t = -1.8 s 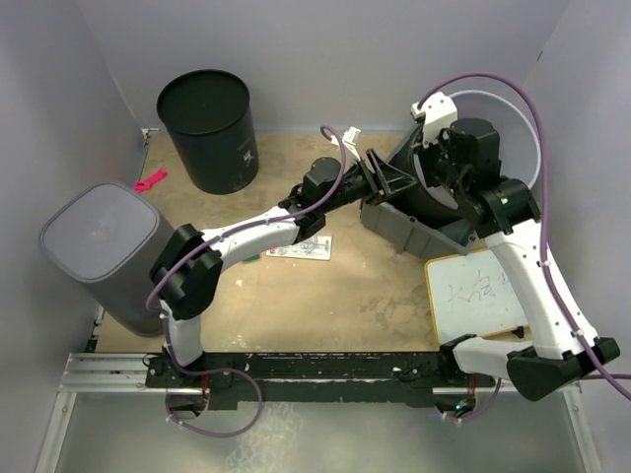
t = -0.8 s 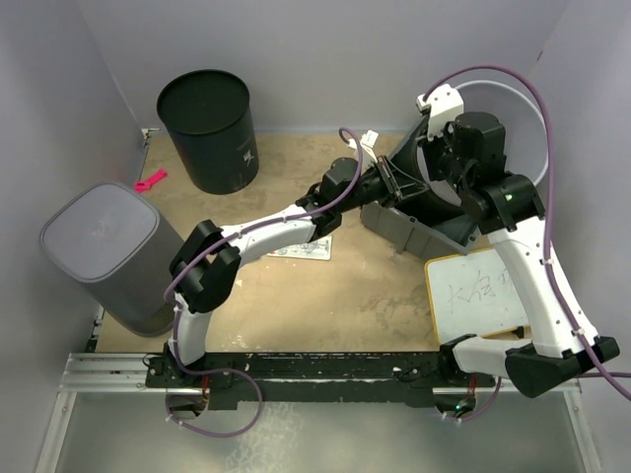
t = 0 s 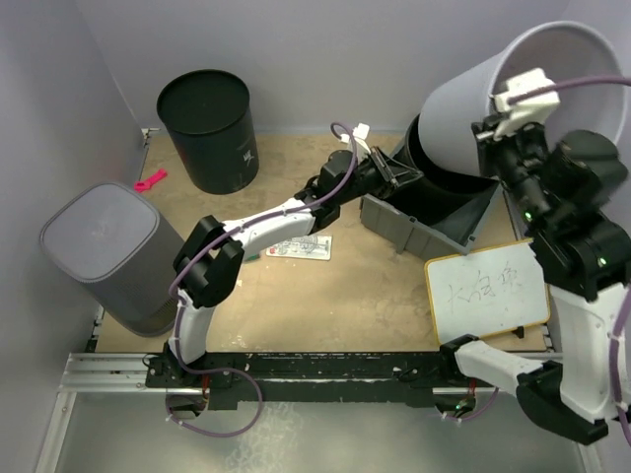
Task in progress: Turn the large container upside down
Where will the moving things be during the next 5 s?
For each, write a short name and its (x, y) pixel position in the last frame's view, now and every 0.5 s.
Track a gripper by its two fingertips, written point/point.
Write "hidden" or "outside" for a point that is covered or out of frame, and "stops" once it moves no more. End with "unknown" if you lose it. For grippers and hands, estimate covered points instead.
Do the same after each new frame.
light grey round bucket: (517, 104) (493, 94) (473, 93) (470, 93) (463, 98) (447, 106) (383, 115) (314, 148) (298, 173) (298, 184) (297, 191)
black ribbed bucket: (454, 166) (452, 166) (452, 166) (452, 166) (463, 171) (469, 173) stops
large grey crate: (434, 192) (434, 192) (434, 192) (434, 192) (452, 191) (461, 191) stops
yellow-framed whiteboard: (487, 293) (487, 293) (487, 293) (487, 293) (498, 299) (503, 302) stops
robot's left gripper: (419, 176)/(420, 175) (406, 181)/(418, 175) (340, 143)/(351, 136) (347, 186)/(358, 179) (370, 201)/(380, 196) (370, 209)/(381, 205) (280, 186)/(293, 180) (224, 178)/(241, 168) (220, 184)/(239, 172) (211, 203)/(228, 188) (231, 198)/(245, 186)
robot's right gripper: (479, 120)/(481, 119) (472, 119)/(474, 118) (459, 117)/(461, 116) (458, 116)/(460, 115) (450, 118)/(452, 117) (437, 123)/(439, 122) (393, 122)/(394, 121) (321, 130)/(322, 130) (308, 161)/(309, 161) (326, 167)/(329, 166) (328, 181)/(343, 177)

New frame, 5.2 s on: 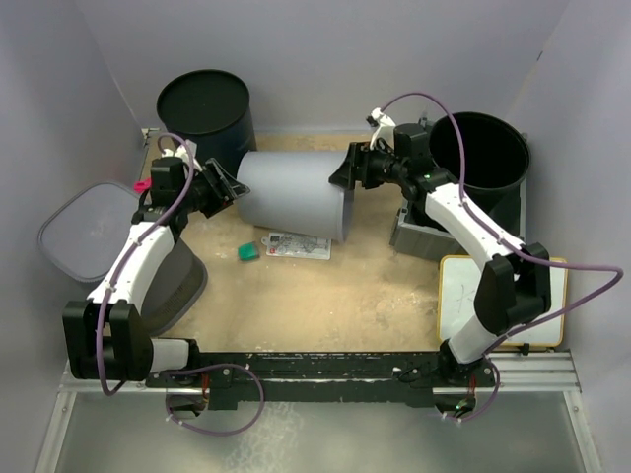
light grey round bucket: (297, 194) (296, 197) (295, 198) (294, 198) (295, 197) (298, 195) (305, 186) (306, 167) (313, 164) (319, 164) (323, 160)
robot's left gripper: (232, 200)/(247, 189) (237, 201)/(252, 192) (249, 196)/(262, 187) (234, 173)/(254, 163) (225, 187)/(246, 177) (238, 186)/(253, 179) (251, 168)/(258, 162) (261, 139)/(266, 133) (306, 139)/(311, 134) (301, 144)/(308, 140) (295, 185)/(308, 184)
robot's right gripper: (331, 179)/(350, 175) (337, 175)/(347, 173) (340, 177)/(345, 176) (340, 177)/(345, 176) (340, 177)/(346, 176) (341, 176)/(347, 175) (354, 170)/(362, 169) (361, 171)/(368, 171) (342, 188)/(352, 187) (355, 169)/(378, 165) (420, 139)/(466, 138)

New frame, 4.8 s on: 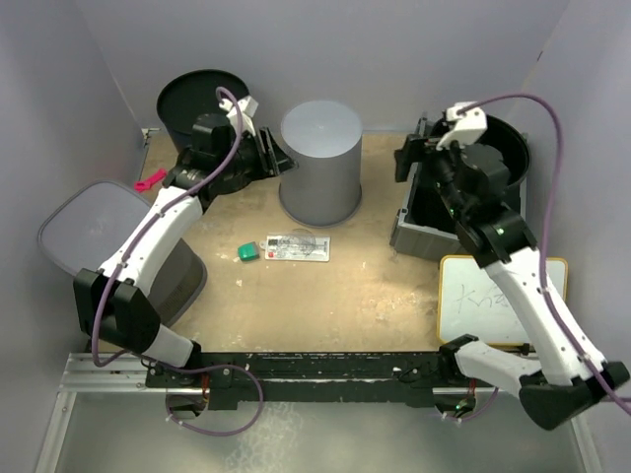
light grey round bucket: (320, 164) (326, 155) (332, 145) (334, 140) stops
black ribbed bucket: (470, 173) (470, 173) (470, 173) (475, 178) (484, 142) (370, 172) (306, 259) (310, 271) (317, 265) stops
robot's left gripper: (286, 166)/(297, 164) (307, 174)/(319, 172) (310, 165)/(323, 163) (297, 179)/(311, 179) (292, 174)/(306, 175) (211, 141)/(231, 134) (212, 137)/(232, 130) (218, 179)/(237, 171) (240, 244)/(255, 235) (254, 264)/(266, 254) (260, 254)/(270, 244)
robot's right gripper: (398, 150)/(439, 146) (420, 157)/(463, 154) (416, 165)/(457, 159) (435, 165)/(436, 165) (468, 129)/(469, 129) (393, 163)/(393, 162) (340, 234)/(340, 233) (349, 249)/(349, 249) (355, 243)/(355, 243) (354, 244)/(363, 250) (364, 255)/(364, 255)

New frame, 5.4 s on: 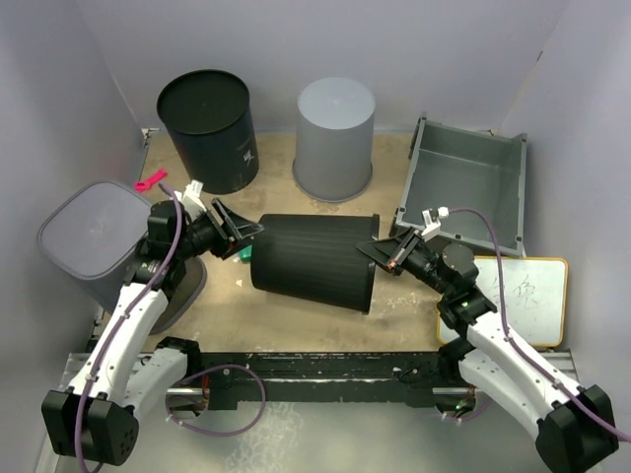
light grey round bucket: (334, 140) (334, 140) (334, 140) (334, 140) (334, 140) (334, 140) (334, 140) (334, 140) (334, 140) (334, 140) (316, 144)
black ribbed bucket: (315, 260) (297, 238) (277, 252) (262, 269) (271, 271) (277, 270) (251, 275) (232, 280) stops
large grey crate: (461, 190) (461, 190) (461, 190) (461, 190) (461, 190) (461, 190) (461, 190) (461, 190) (461, 190) (461, 187) (430, 179)
robot's left gripper: (256, 240)/(265, 229) (249, 194)/(255, 185) (256, 191)/(258, 182) (277, 206)/(276, 200) (283, 202)/(282, 196) (308, 176)/(307, 171) (314, 170)/(316, 167) (315, 166)/(320, 164) (323, 196)/(335, 196) (322, 202)/(336, 203) (321, 201)/(336, 202)
robot's right gripper: (356, 248)/(356, 248) (349, 235)/(349, 235) (338, 259)/(338, 261) (331, 285)/(333, 293) (329, 285)/(333, 294) (331, 295)/(339, 304) (299, 292)/(309, 298) (304, 225)/(322, 225) (399, 175)/(432, 183) (403, 179)/(407, 180) (390, 166)/(392, 166)

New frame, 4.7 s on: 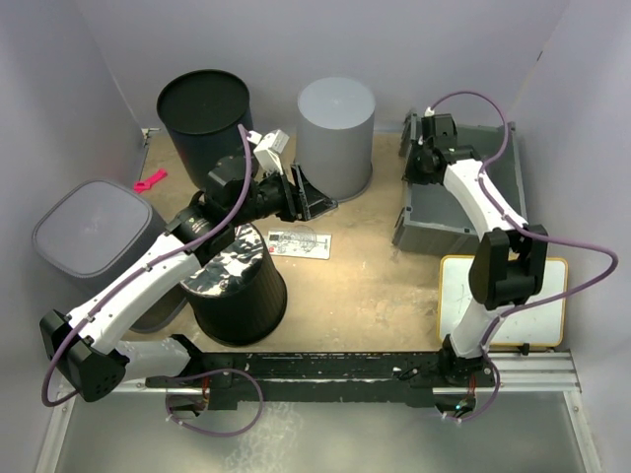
light grey round bucket: (334, 140) (306, 147) (260, 181) (247, 187) stops
large grey crate: (460, 186) (414, 175) (358, 163) (341, 162) (378, 168) (400, 168) (405, 168) (410, 170) (404, 190) stops
robot's left gripper: (322, 202)/(336, 203) (321, 201)/(336, 202) (323, 194)/(337, 195) (323, 191)/(337, 192) (324, 191)/(338, 192) (326, 190)/(339, 192) (328, 191)/(342, 193) (328, 191)/(342, 193) (328, 192)/(342, 193) (295, 186)/(318, 187) (258, 182)/(285, 183)
robot's right gripper: (405, 179)/(407, 179) (379, 161)/(380, 162) (356, 141)/(357, 143) (368, 145)/(368, 147) (419, 150)/(417, 152) (457, 164)/(450, 171) (454, 165)/(441, 182) (457, 161)/(461, 184) (465, 174)/(481, 197) (456, 149)/(486, 163) (426, 177)/(460, 175)

